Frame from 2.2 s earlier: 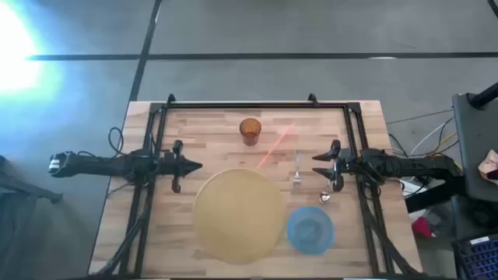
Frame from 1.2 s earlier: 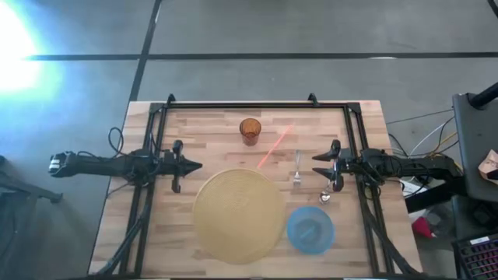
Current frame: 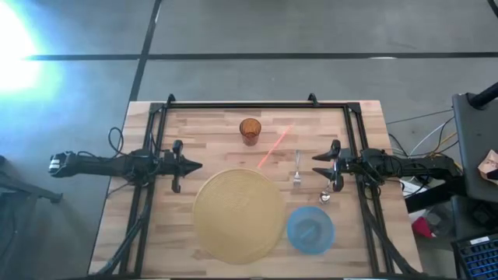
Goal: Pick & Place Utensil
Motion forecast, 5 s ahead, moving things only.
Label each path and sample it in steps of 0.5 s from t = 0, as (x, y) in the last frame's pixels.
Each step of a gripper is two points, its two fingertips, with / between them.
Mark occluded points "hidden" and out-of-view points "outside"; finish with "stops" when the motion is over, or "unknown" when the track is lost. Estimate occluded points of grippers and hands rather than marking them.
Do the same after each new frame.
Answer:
robot's left gripper: (202, 167)/(202, 167) (202, 166)/(202, 166) (202, 165)/(202, 166) (202, 165)/(202, 165) (202, 163)/(202, 165) (199, 148)/(202, 157) (200, 149)/(202, 158) (199, 146)/(201, 155) (196, 141)/(199, 150) stops
robot's right gripper: (312, 169)/(312, 159) (312, 169)/(312, 159) (312, 169)/(312, 159) (312, 169)/(312, 159) (312, 169)/(312, 159) (312, 169)/(312, 159) (312, 169)/(312, 159) (312, 168)/(312, 159) (314, 165)/(313, 156) (319, 160)/(317, 152) (325, 140)/(325, 133)

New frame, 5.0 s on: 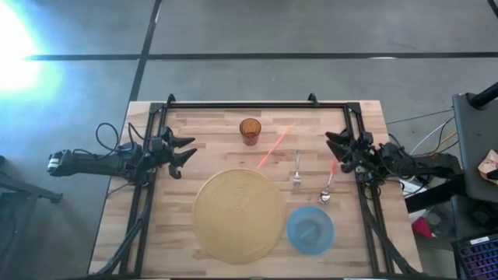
robot's right gripper: (325, 140)/(325, 133) (316, 126)/(320, 120) (313, 109)/(320, 105) (305, 100)/(315, 96) (287, 108)/(295, 104) (276, 115)/(284, 111) (264, 119)/(271, 114) (259, 123)/(266, 118) (257, 128)/(264, 123) (258, 129)/(261, 127) (258, 129)/(258, 129)

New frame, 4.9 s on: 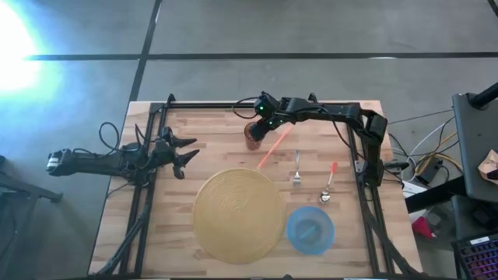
amber plastic cup: (254, 136) (253, 146) (252, 156) (246, 167) (243, 166) (241, 168) (242, 183) (241, 185) (243, 184) stops
robot's right gripper: (258, 128)/(259, 128) (260, 137)/(260, 136) (256, 147)/(256, 146) (249, 158)/(249, 158) (241, 151)/(241, 151) (243, 159)/(244, 159) (243, 176)/(243, 176) (241, 175)/(241, 175) (245, 175)/(245, 175) (244, 177)/(245, 173) (245, 176)/(247, 168)

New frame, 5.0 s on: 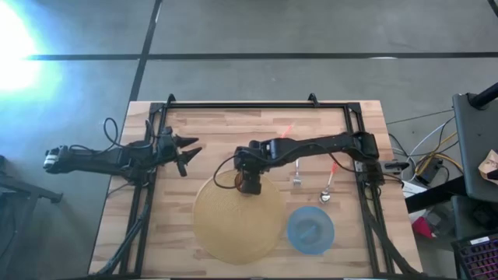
amber plastic cup: (246, 183) (246, 183) (246, 183) (246, 183) (246, 183) (246, 183) (246, 183) (246, 183) (244, 184) (241, 186) (235, 184)
robot's left gripper: (200, 141)/(204, 149) (210, 143)/(214, 151) (221, 142)/(225, 150) (228, 145)/(233, 154) (234, 150)/(238, 159) (238, 163)/(241, 171) (239, 166)/(242, 174) (240, 168)/(243, 176) (238, 171)/(241, 179) (239, 176)/(239, 176) (234, 174)/(234, 175)
robot's right gripper: (245, 176)/(247, 168) (251, 164)/(252, 156) (265, 155)/(266, 147) (282, 157)/(283, 150) (289, 156)/(291, 150) stops

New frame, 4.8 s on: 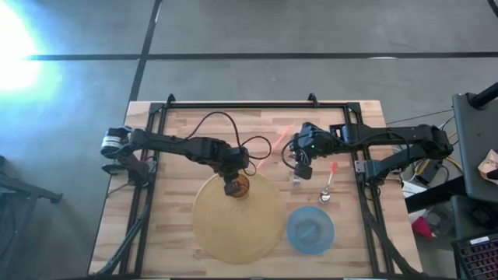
amber plastic cup: (239, 187) (228, 180) (212, 163) (202, 165) (192, 170) stops
robot's left gripper: (238, 176)/(238, 176) (226, 169)/(226, 169) (207, 152)/(207, 152) (191, 152)/(191, 152) (187, 160)/(187, 160) (187, 161)/(187, 161) (185, 162)/(185, 162) (184, 162)/(185, 163) (183, 160)/(187, 165) (183, 157)/(187, 162) (186, 150)/(190, 156)
robot's right gripper: (290, 156)/(291, 152) (291, 158)/(292, 155) (289, 158)/(290, 154) (288, 157)/(289, 154) (288, 157)/(289, 154) (288, 157)/(289, 154) (288, 157)/(289, 154) (289, 157)/(289, 154) (288, 158)/(290, 153) (299, 165)/(301, 157) (307, 176)/(309, 170)

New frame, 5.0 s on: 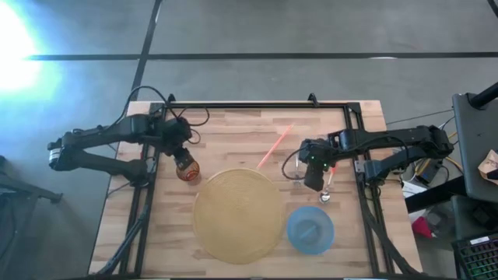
blue plastic bowl: (310, 230) (310, 230) (310, 230) (310, 230) (310, 230) (310, 230) (309, 231) (308, 231) (307, 232) (290, 221) (269, 207)
robot's left gripper: (186, 150)/(190, 156) (204, 150)/(206, 157) (215, 159)/(216, 167) (213, 162)/(214, 169) (213, 162)/(214, 169) (213, 161)/(214, 169) (213, 161)/(214, 169) (213, 162)/(214, 169) (213, 161)/(214, 169) (213, 162)/(214, 169) (209, 161)/(210, 169)
robot's right gripper: (307, 176)/(309, 170) (313, 188)/(315, 182) (316, 197)/(318, 191) (316, 209)/(317, 204) (314, 212)/(315, 206) (313, 213)/(314, 207) (311, 212)/(312, 207) (310, 211)/(311, 208) (310, 210)/(310, 210) (299, 208)/(299, 208) (275, 184)/(275, 184)

